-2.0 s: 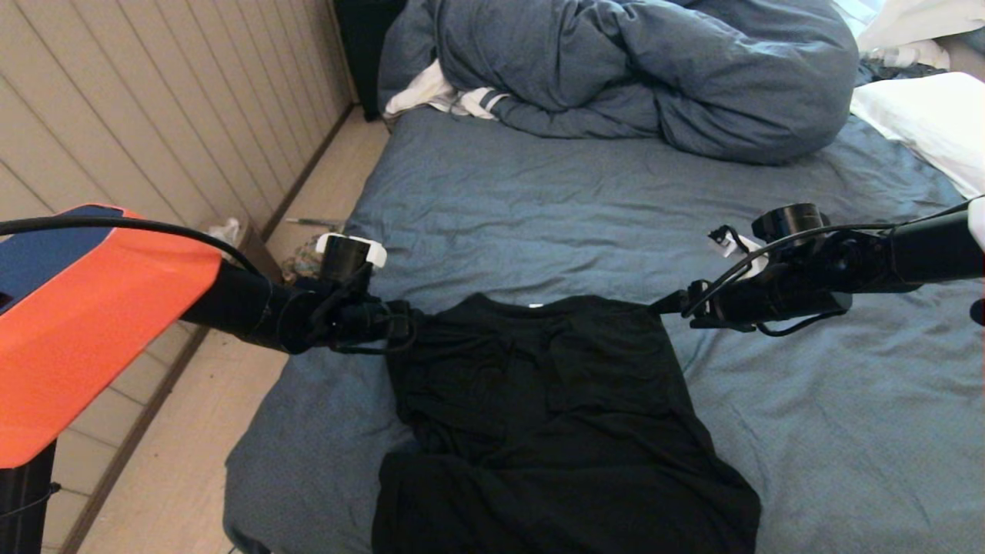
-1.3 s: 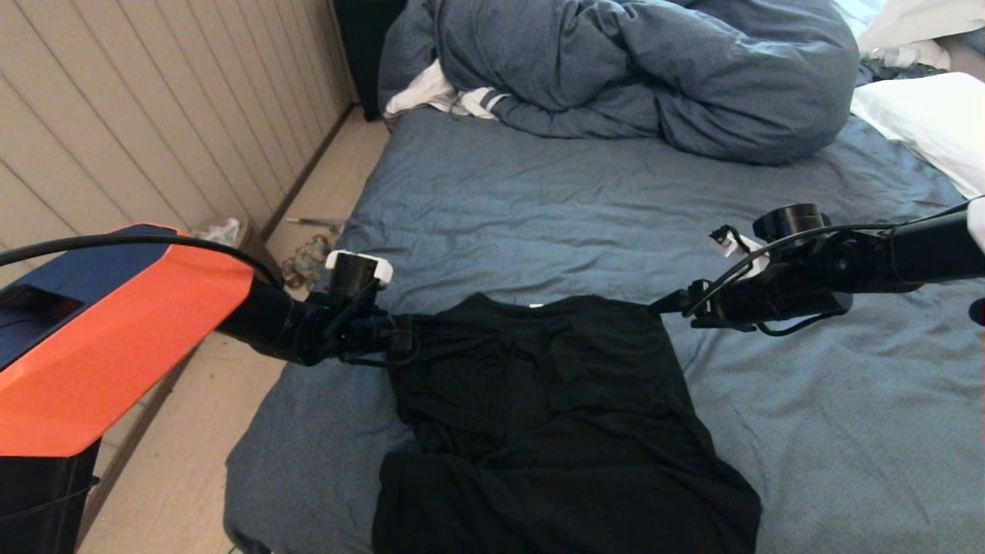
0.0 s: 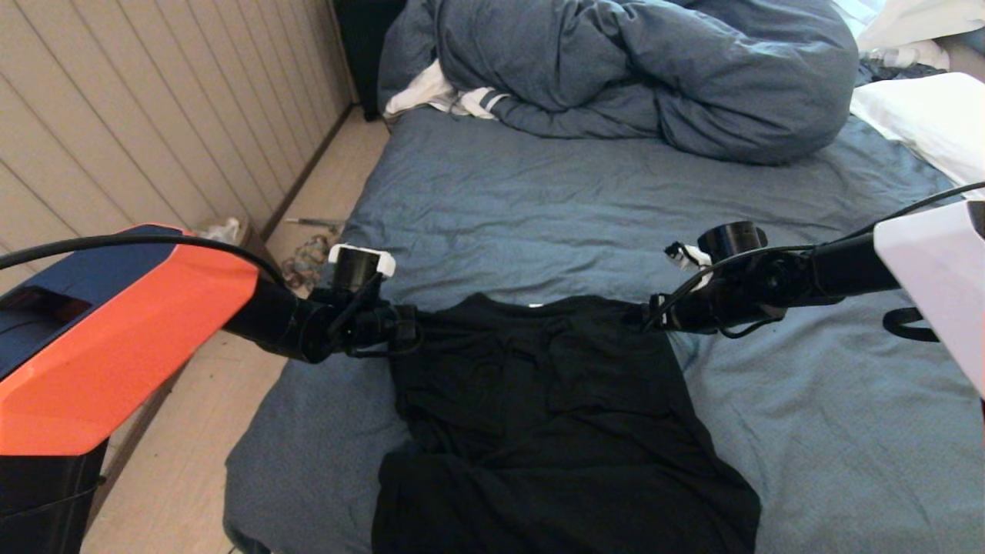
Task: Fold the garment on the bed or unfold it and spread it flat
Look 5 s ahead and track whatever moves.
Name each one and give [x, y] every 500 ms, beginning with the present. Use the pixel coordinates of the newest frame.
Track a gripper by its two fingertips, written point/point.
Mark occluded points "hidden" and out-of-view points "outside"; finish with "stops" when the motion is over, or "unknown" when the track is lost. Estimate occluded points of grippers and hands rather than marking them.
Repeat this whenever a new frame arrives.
black T-shirt: [554, 434] [554, 434] [552, 427] [549, 418] [547, 411] stops
robot's left gripper: [401, 320]/[403, 319] [400, 319]/[401, 319] [396, 296]/[398, 296] [391, 264]/[392, 264] [391, 239]/[393, 239] [387, 232]/[388, 232] [377, 236]/[379, 236] [381, 255]/[383, 255] [380, 264]/[388, 263] [362, 250]/[399, 244] [331, 249]/[384, 232]
robot's right gripper: [620, 322]/[664, 326] [639, 327]/[640, 327] [635, 303]/[636, 303] [639, 275]/[640, 275] [638, 250]/[640, 250] [633, 237]/[635, 237] [627, 238]/[629, 238] [623, 248]/[625, 248] [615, 255]/[628, 254] [608, 247]/[644, 245] [630, 242]/[632, 243]

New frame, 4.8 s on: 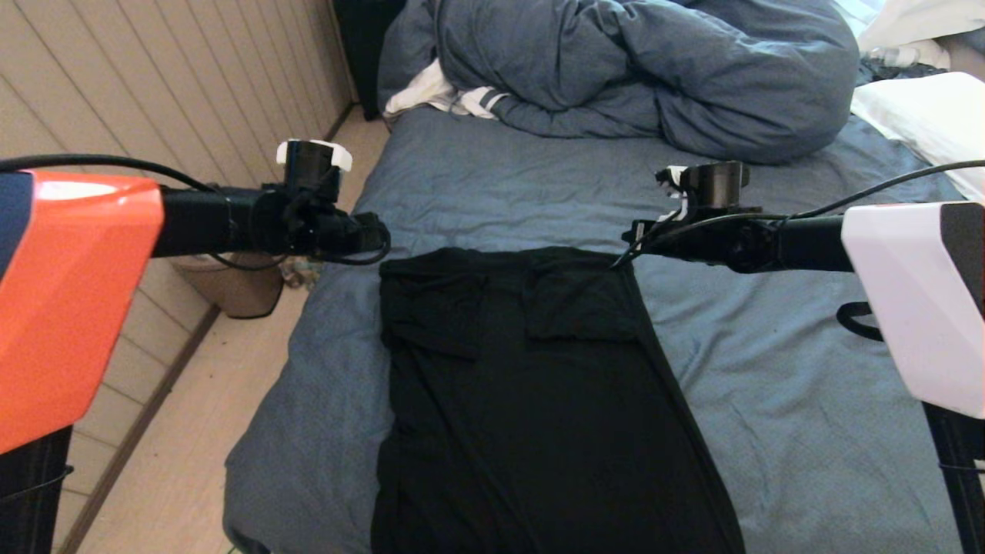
robot's left gripper: [339, 245]/[388, 235] [336, 270]/[370, 256] [343, 311]/[344, 311] [343, 330]/[344, 329] [348, 332]/[349, 331] [348, 335]/[349, 334] [351, 338]/[352, 338] [355, 343]/[356, 342] [356, 343]/[357, 342] [363, 350]/[364, 350] [370, 358]/[371, 358]
robot's right gripper: [620, 233]/[645, 235] [622, 251]/[624, 251] [587, 263]/[589, 263] [547, 281]/[575, 277] [521, 295]/[565, 286] [521, 305]/[566, 293] [548, 293]/[550, 293] [577, 265]/[578, 264] [659, 243]/[661, 243] [704, 261]/[706, 261] [716, 278]/[740, 279]

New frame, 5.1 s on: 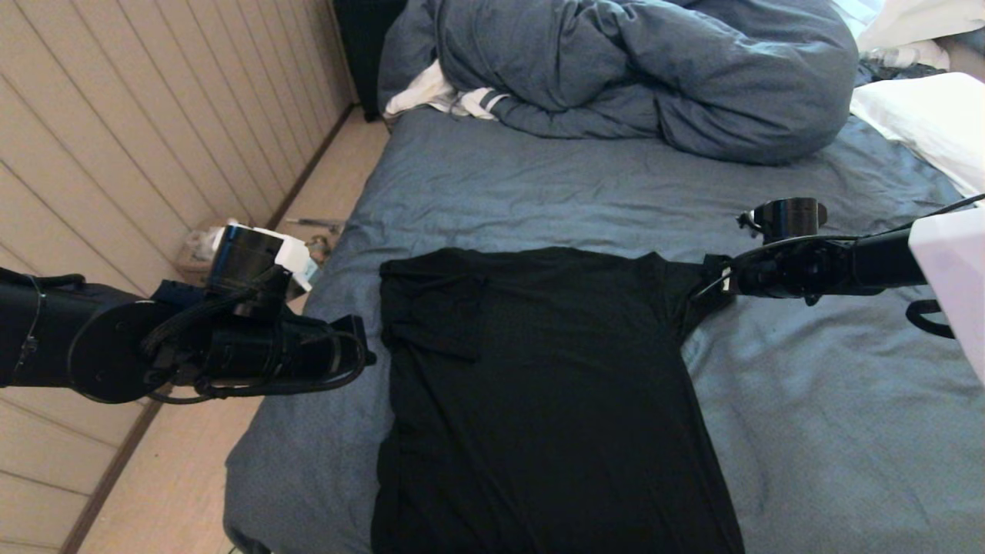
robot's left gripper: [370, 359]/[371, 358] [372, 361]/[373, 361] [374, 361]/[375, 361] [374, 363]/[375, 363] [377, 368]/[378, 368] [378, 371]/[379, 370] [379, 370]/[380, 370] [383, 353]/[384, 353] [385, 355]/[386, 355] [385, 355]/[386, 354] [392, 337]/[393, 336]
robot's right gripper: [718, 280]/[746, 281] [720, 267]/[773, 271] [690, 256]/[720, 258] [674, 278]/[676, 278] [703, 303]/[705, 304] [767, 316]/[769, 316] [783, 289]/[785, 289] [706, 292]/[707, 292] [702, 314]/[703, 315] [748, 310]/[750, 311] [769, 289]/[771, 289]

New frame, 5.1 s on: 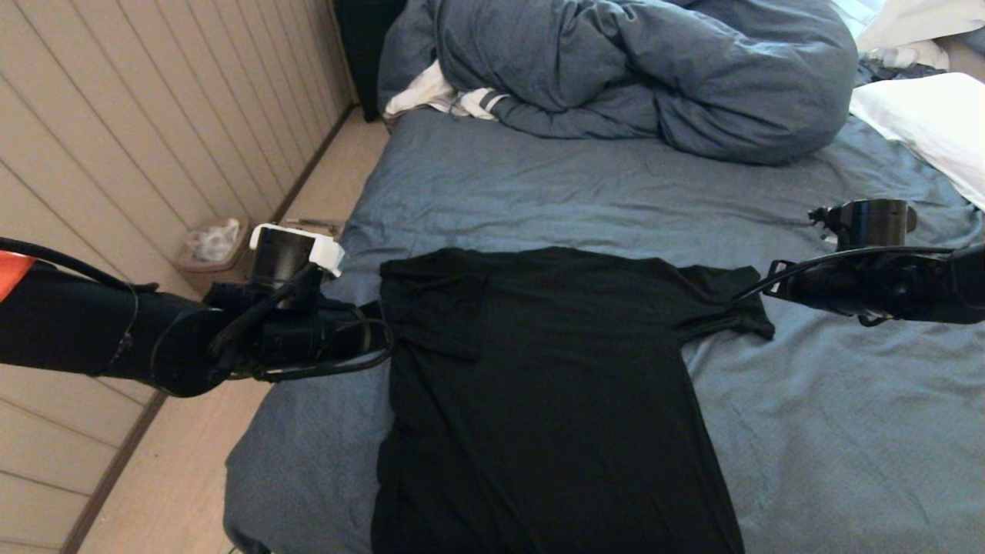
robot's left gripper: [394, 333]/[395, 333] [432, 345]/[445, 345] [442, 341]/[486, 341] [444, 344]/[496, 346] [457, 339]/[470, 339] [445, 319]/[447, 319] [346, 267]/[348, 267] [290, 284]/[292, 283] [268, 308]/[270, 307] [256, 313]/[258, 312] [239, 315]/[272, 297]
robot's right gripper: [771, 287]/[773, 288] [762, 325]/[764, 325] stops

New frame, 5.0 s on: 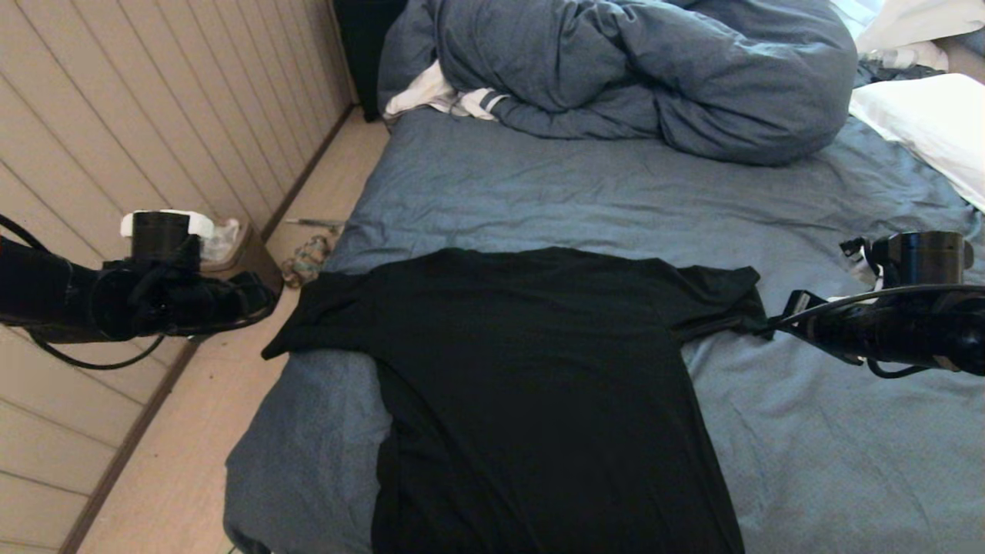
robot's left gripper: [239, 315]/[272, 297] [208, 299]/[265, 268] [138, 313]/[151, 308] outside outside outside outside outside outside outside outside
robot's right gripper: [766, 323]/[768, 324] [779, 310]/[781, 311] [858, 313]/[860, 314] outside outside outside outside outside outside outside outside

